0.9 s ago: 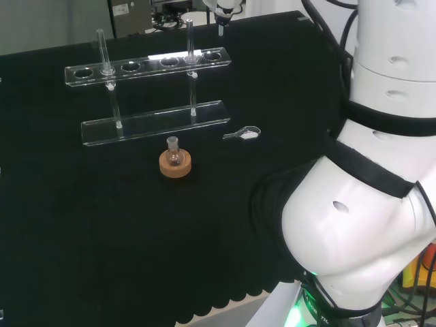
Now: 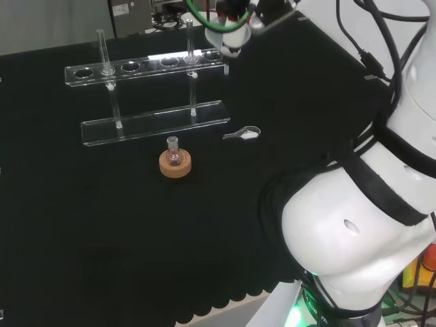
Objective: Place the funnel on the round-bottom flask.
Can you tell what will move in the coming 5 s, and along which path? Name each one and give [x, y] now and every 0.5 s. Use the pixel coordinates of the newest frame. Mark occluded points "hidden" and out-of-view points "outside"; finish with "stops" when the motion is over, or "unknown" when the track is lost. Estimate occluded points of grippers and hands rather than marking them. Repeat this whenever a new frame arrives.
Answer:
translucent plastic funnel: [227, 44] [213, 64] [199, 84] [189, 91] [183, 97] [175, 102] [166, 108] [167, 110] [167, 112] stops
robot's hand: [231, 45] [219, 75] [203, 86] [192, 92] [186, 99] [176, 104] [170, 108] [171, 110] [171, 114] stops

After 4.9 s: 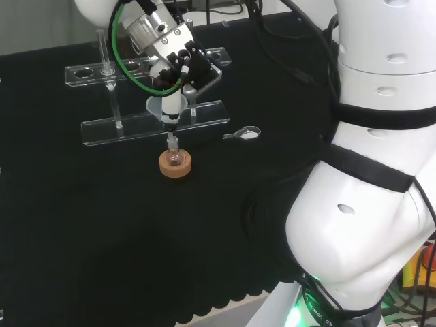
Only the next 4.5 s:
translucent plastic funnel: [168, 114] [168, 115] [168, 114] [167, 114] [165, 116] [167, 119] [169, 122] [169, 127] stops
robot's hand: [172, 117] [173, 117] [172, 113] [172, 115] [169, 118] [171, 119] [171, 119] [168, 119] [169, 104] [182, 82]

